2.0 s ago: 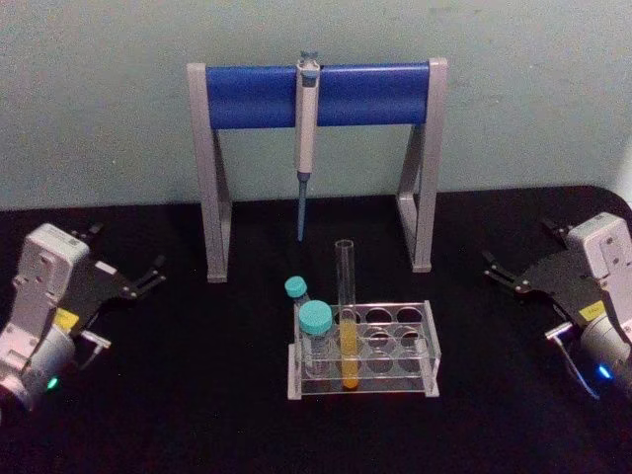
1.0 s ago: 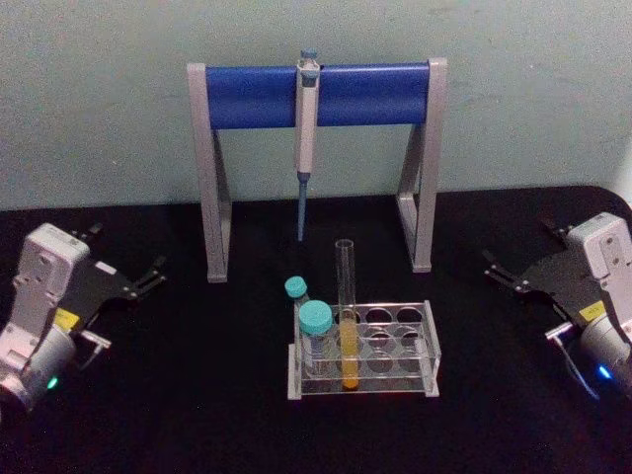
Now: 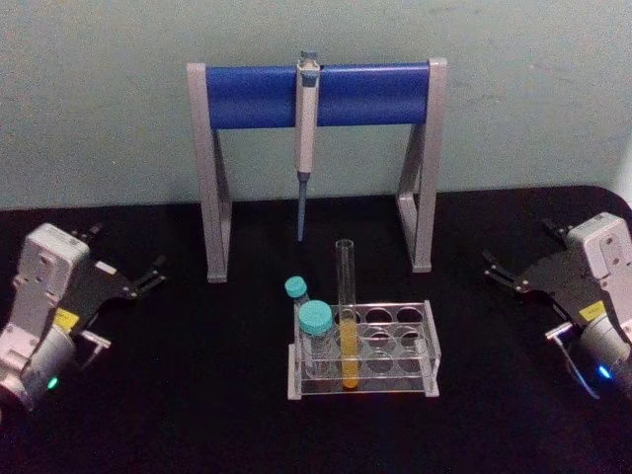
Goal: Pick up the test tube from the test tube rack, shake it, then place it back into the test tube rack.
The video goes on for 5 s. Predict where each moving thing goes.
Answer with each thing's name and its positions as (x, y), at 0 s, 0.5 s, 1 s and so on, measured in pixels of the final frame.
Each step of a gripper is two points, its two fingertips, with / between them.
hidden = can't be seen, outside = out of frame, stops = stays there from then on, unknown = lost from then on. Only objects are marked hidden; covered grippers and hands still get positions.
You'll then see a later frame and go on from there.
robot's right gripper: (490, 253)/(547, 222) (490, 253)/(547, 222) (489, 259)/(545, 228) (461, 300)/(511, 266) (405, 323)/(449, 285) (362, 316)/(404, 276) (332, 296)/(375, 260) (321, 296)/(364, 260) (320, 296)/(362, 259) (324, 290)/(357, 262) (336, 281)/(348, 271)

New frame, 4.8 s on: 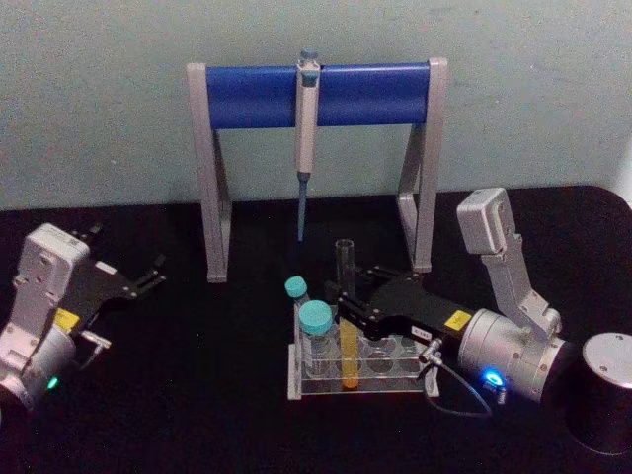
glass test tube with orange liquid: (348, 314) (348, 313) (348, 307) (351, 298) (360, 257) (364, 209) (364, 171) (388, 184) (393, 210) (368, 204) (392, 194)
robot's right gripper: (331, 284)/(351, 267) (337, 281)/(347, 272) (339, 280)/(349, 271) (341, 270)/(352, 261) (355, 233)/(366, 222) (363, 161)/(375, 152) (358, 139)/(369, 131) (386, 138)/(398, 130) (392, 192)/(404, 183) (358, 166)/(370, 158) (380, 158)/(392, 149)

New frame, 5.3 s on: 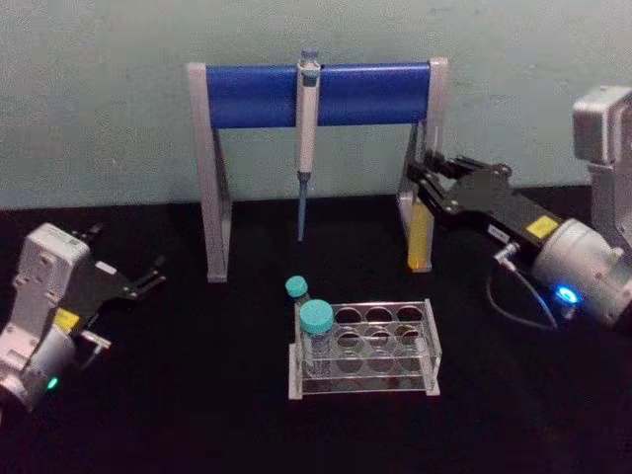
glass test tube with orange liquid: (422, 195) (402, 195) (382, 195) (386, 195) (395, 224) (387, 231) (384, 210) (380, 208) (374, 233) (367, 258) (361, 272)
robot's right gripper: (416, 162)/(428, 154) (374, 205)/(386, 196) (358, 170)/(370, 161) (378, 162)/(390, 154) (411, 191)/(423, 183) (354, 192)/(366, 183) (376, 166)/(388, 158) (379, 165)/(391, 157) (373, 173)/(385, 164) (363, 223)/(374, 212) (355, 243)/(366, 232)

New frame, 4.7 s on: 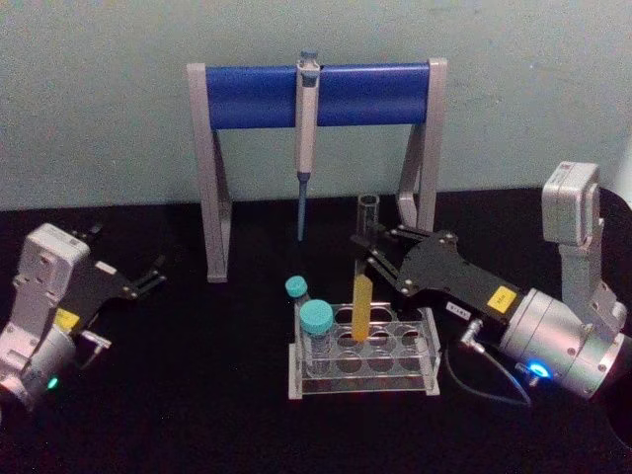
glass test tube with orange liquid: (364, 268) (359, 275) (357, 282) (357, 289) (354, 301) (352, 312) (351, 318) (349, 317) (343, 314) stops
robot's right gripper: (358, 237)/(369, 226) (354, 244)/(365, 234) (353, 253)/(364, 242) (351, 262)/(362, 251) (347, 275)/(358, 264) (343, 287)/(354, 277) (344, 293)/(355, 282) (343, 295)/(355, 282) (331, 304)/(364, 271) (327, 311)/(370, 267) (359, 221)/(411, 178)

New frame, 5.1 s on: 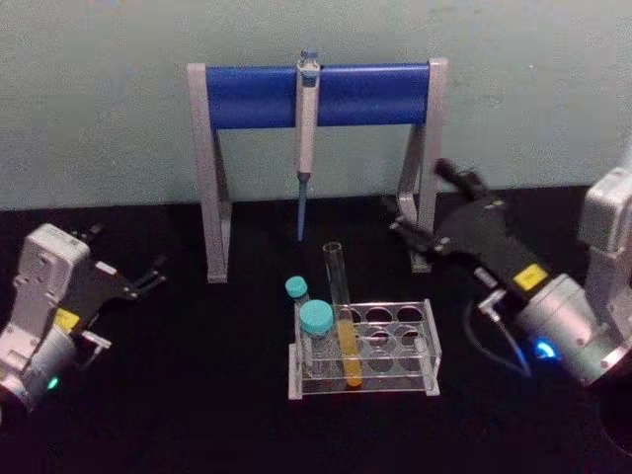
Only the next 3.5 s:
robot's right gripper: (389, 197)/(446, 160) (466, 236)/(530, 216) (458, 272)/(518, 252) (459, 269)/(519, 248) stops

